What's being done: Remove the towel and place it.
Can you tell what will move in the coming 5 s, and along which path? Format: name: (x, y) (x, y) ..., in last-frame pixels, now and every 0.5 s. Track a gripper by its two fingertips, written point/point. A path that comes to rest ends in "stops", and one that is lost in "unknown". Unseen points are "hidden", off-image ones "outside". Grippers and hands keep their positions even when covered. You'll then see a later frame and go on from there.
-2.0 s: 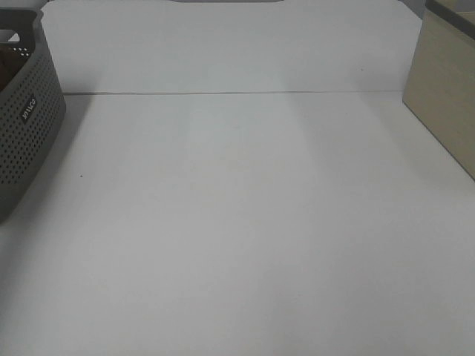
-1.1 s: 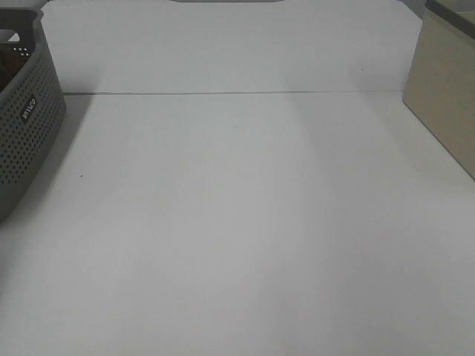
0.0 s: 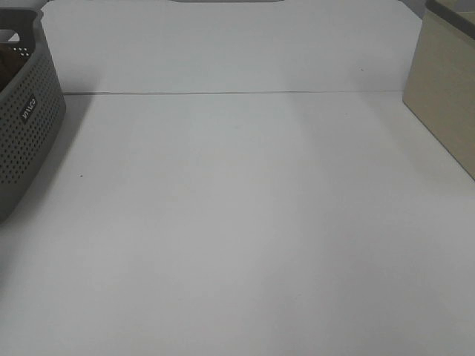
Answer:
brown towel: (7, 67) (7, 67) (7, 64) (14, 61) (37, 59) (79, 63) (106, 66) (120, 66) (133, 66) (146, 65) (154, 55)
right gripper: outside outside outside outside outside (373, 152)/(403, 110) (328, 99)/(346, 62) (280, 74)/(290, 47) (245, 87)/(252, 68) (210, 100)/(215, 89) outside

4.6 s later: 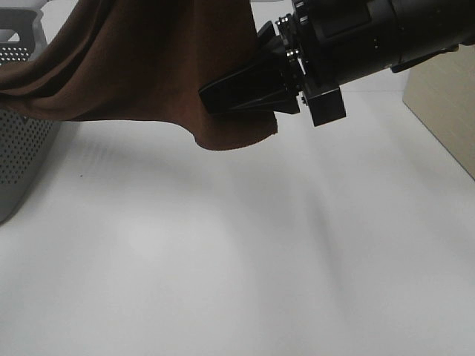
brown towel: (148, 65) (155, 53) (162, 41) (238, 81) (256, 78) (210, 53) (227, 53) (230, 57) (223, 59) (250, 58) (228, 57)

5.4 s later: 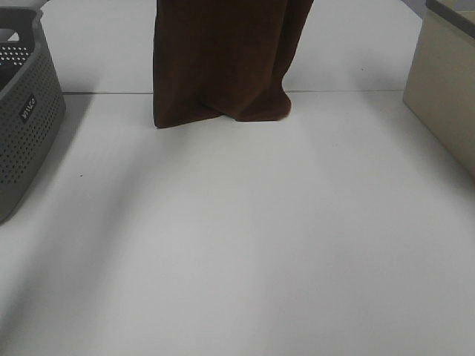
brown towel: (226, 58) (236, 57) (240, 68) (228, 74) (236, 83) (242, 117) (253, 212) (260, 256) (257, 259) stops
left gripper: outside outside outside outside outside (35, 78)/(40, 71) (49, 220)/(55, 213) (73, 317)/(79, 310) outside outside outside
right gripper: outside outside outside outside outside (448, 18)/(453, 25) (449, 167)/(455, 178) (450, 280)/(456, 292) outside outside outside

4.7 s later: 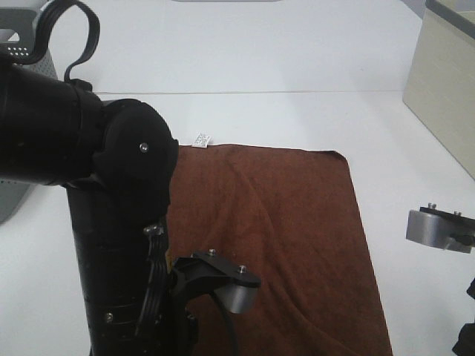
left gripper: outside outside outside outside (82, 170)/(144, 172) (86, 162)/(144, 161) (92, 151)/(143, 145) (104, 152)/(151, 145) (113, 158)/(158, 151) (125, 162)/(170, 155) (143, 163)/(188, 158)
right gripper: outside outside outside (399, 280)/(466, 291) (399, 143)/(463, 153) (384, 123)/(438, 132) (363, 145)/(406, 152) (349, 147)/(386, 155) (348, 157)/(385, 163) (344, 160)/(381, 167) (322, 160)/(359, 165)

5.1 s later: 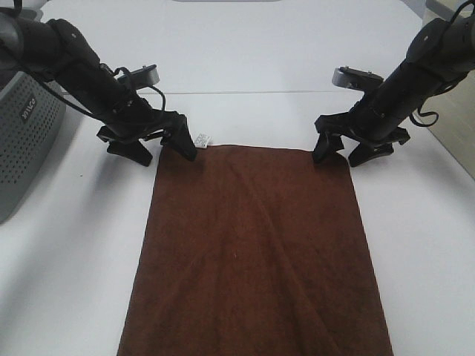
brown towel: (255, 256) (255, 256) (255, 256) (255, 256) (256, 255) (258, 254) (262, 245) (264, 234) (269, 221) (270, 223) (269, 230)
left gripper: (148, 164)/(193, 159) (152, 163)/(191, 157) (160, 162)/(188, 156) (173, 159)/(180, 156) (167, 159)/(173, 156) (162, 158)/(166, 155) (161, 140)/(166, 137) (163, 113)/(168, 109) (166, 77)/(170, 73) (171, 78)/(175, 73) (178, 86)/(182, 82)
right gripper: (315, 161)/(352, 165) (318, 161)/(351, 164) (322, 161)/(347, 164) (331, 163)/(336, 165) (335, 156)/(340, 159) (339, 148)/(344, 151) (339, 122)/(343, 125) (339, 101)/(344, 104) (341, 64)/(345, 68) (331, 63)/(336, 67) (323, 79)/(328, 84)

